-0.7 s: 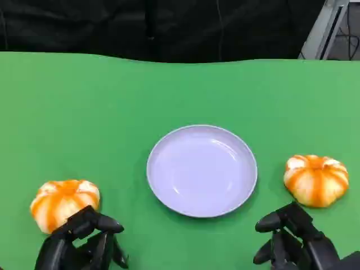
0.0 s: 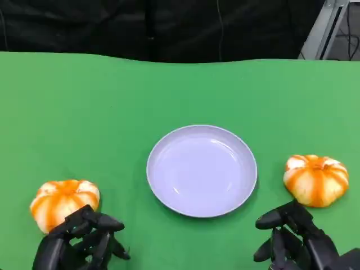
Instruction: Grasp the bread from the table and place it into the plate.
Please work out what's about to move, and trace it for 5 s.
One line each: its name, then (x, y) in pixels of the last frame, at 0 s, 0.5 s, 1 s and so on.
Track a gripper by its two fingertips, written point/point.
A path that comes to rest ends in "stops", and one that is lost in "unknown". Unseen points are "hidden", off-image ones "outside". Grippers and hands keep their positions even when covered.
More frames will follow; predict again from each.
orange striped bread roll: (65, 206) (65, 206) (65, 206) (66, 206) (66, 203) (67, 201) (82, 193) (112, 168) (162, 147) (183, 152) (188, 173)
left gripper: (128, 258)/(123, 227) (117, 251)/(111, 203) (105, 245)/(99, 179) (96, 235)/(90, 167) (91, 220)/(84, 173) (86, 206)/(78, 179) (99, 202)/(92, 172) (129, 179)/(122, 146) (179, 159)/(174, 127) (195, 162)/(197, 122) (194, 182)/(209, 118)
right gripper: (255, 259)/(257, 225) (254, 260)/(255, 226) (252, 260)/(254, 226) (251, 261)/(252, 227) (251, 261)/(252, 226) (250, 260)/(252, 226) (250, 261)/(252, 226) (250, 260)/(251, 225) (250, 262)/(251, 227) (248, 263)/(250, 228) (249, 265)/(251, 229)

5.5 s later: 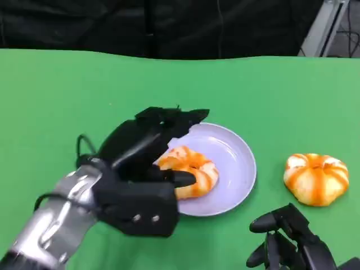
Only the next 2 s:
left gripper: (194, 179)/(208, 112) (153, 194)/(163, 154) (126, 201)/(136, 184) (111, 238)/(112, 209) (113, 248)/(112, 215)

